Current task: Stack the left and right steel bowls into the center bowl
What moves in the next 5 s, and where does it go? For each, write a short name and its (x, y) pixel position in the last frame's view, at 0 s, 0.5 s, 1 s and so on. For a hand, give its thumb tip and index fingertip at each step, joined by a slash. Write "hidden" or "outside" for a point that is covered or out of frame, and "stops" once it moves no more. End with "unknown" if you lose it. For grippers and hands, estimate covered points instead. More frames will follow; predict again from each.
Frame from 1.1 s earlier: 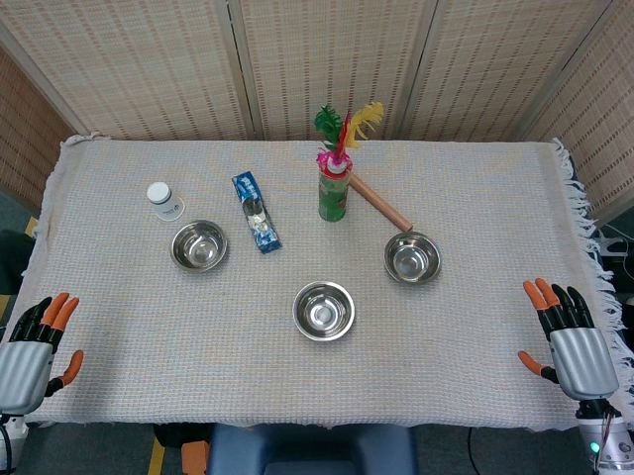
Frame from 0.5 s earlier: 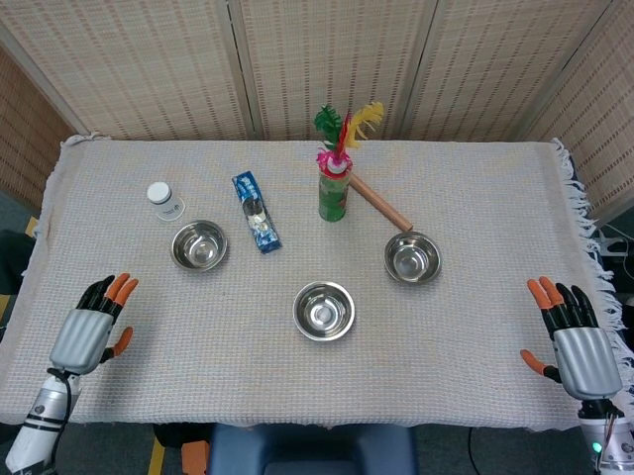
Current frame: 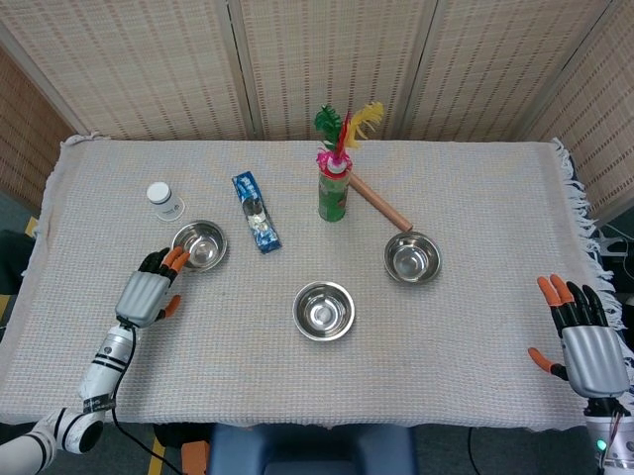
steel bowl: (199, 246) (199, 246) (201, 246) (221, 252) (266, 274) (310, 299) (324, 310) stops
steel bowl: (412, 257) (412, 257) (412, 257) (412, 257) (412, 257) (412, 257) (412, 257) (412, 257) (412, 257) (411, 257) (398, 259)
left robot hand: (178, 296)/(188, 253) (189, 281)/(198, 259) (195, 270)/(196, 260) (208, 278)/(209, 267) (250, 302)/(253, 289) (290, 322)/(300, 305) (289, 331)/(312, 293) (236, 331)/(257, 290) (199, 323)/(214, 279) (189, 315)/(203, 271) (179, 311)/(191, 266)
right robot hand: (530, 349)/(540, 278) (532, 349)/(543, 278) (531, 351)/(541, 280) (528, 354)/(537, 282) (526, 356)/(535, 284) (528, 357)/(537, 284) (520, 353)/(526, 282) (492, 334)/(488, 270) (439, 294)/(428, 261) (418, 285)/(415, 272) (406, 287)/(403, 275)

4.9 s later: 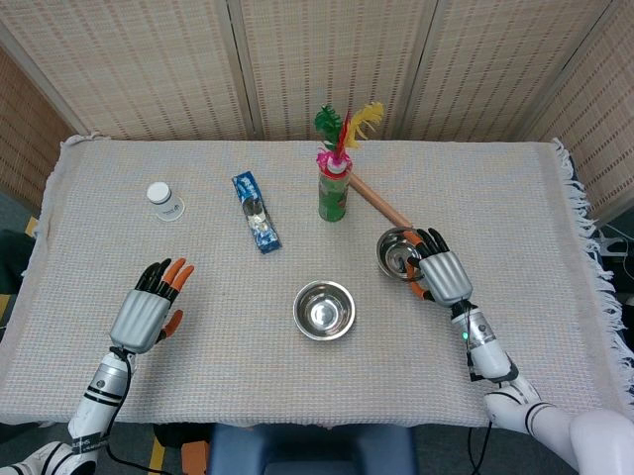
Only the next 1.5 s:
steel bowl: (405, 254) (355, 286) (329, 304) (324, 309)
left robot hand: (181, 311)/(193, 266) (164, 312)/(173, 266) (154, 313)/(160, 266) (140, 326)/(147, 278)
right robot hand: (411, 282)/(409, 270) (371, 317)/(367, 306) (350, 328)/(338, 312) (395, 332)/(371, 282)

